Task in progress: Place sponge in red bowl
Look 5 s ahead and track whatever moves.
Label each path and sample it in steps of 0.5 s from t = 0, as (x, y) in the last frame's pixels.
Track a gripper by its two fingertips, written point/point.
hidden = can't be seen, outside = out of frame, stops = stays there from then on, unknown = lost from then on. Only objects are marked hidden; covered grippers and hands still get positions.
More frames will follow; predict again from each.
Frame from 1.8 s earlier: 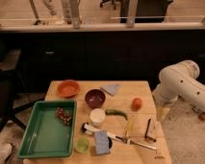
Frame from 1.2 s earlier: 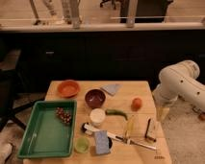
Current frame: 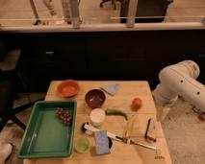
robot's right gripper: (158, 119)/(152, 96) (157, 119)/(153, 96) (150, 119)/(153, 97) (137, 125)/(144, 102) (126, 131)/(132, 107) (126, 132)/(131, 107) (124, 133)/(130, 109) (110, 139)/(120, 115) (100, 144)/(113, 121) (93, 148)/(108, 126) (96, 145)/(111, 124)

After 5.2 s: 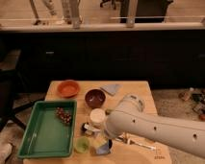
blue sponge: (102, 143) (102, 143) (102, 143) (102, 143) (102, 143) (102, 144) (103, 142) (105, 138) (103, 122) (103, 116) (101, 112)
robot's right gripper: (95, 145)/(112, 125) (93, 148)/(112, 130) (89, 155)/(107, 136) (89, 155)/(108, 138) (95, 151)/(105, 141) (100, 146)/(101, 145) (102, 144)/(104, 143) (105, 138)/(106, 137) (105, 126)/(106, 125) (104, 118)/(104, 116) (103, 117)/(104, 115)

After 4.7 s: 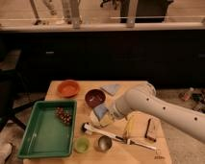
blue sponge: (103, 114) (100, 110) (96, 107) (93, 103) (90, 98) (88, 95) (84, 93) (85, 92) (83, 89) (79, 86) (76, 83)
robot's right gripper: (104, 117)/(104, 116) (103, 117)/(104, 115) (97, 111)/(97, 109) (94, 106)/(94, 104) (91, 101)/(92, 99) (90, 96)/(90, 95) (85, 94)/(85, 93) (85, 94)/(86, 93) (85, 89)/(85, 88) (82, 87)/(82, 86) (78, 85)/(78, 84)

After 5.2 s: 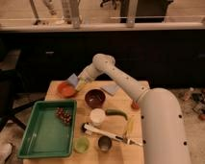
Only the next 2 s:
blue sponge: (74, 82) (70, 81) (69, 81) stops
robot's right gripper: (77, 84)/(77, 83) (72, 83)/(72, 82) (70, 83)/(70, 82) stops

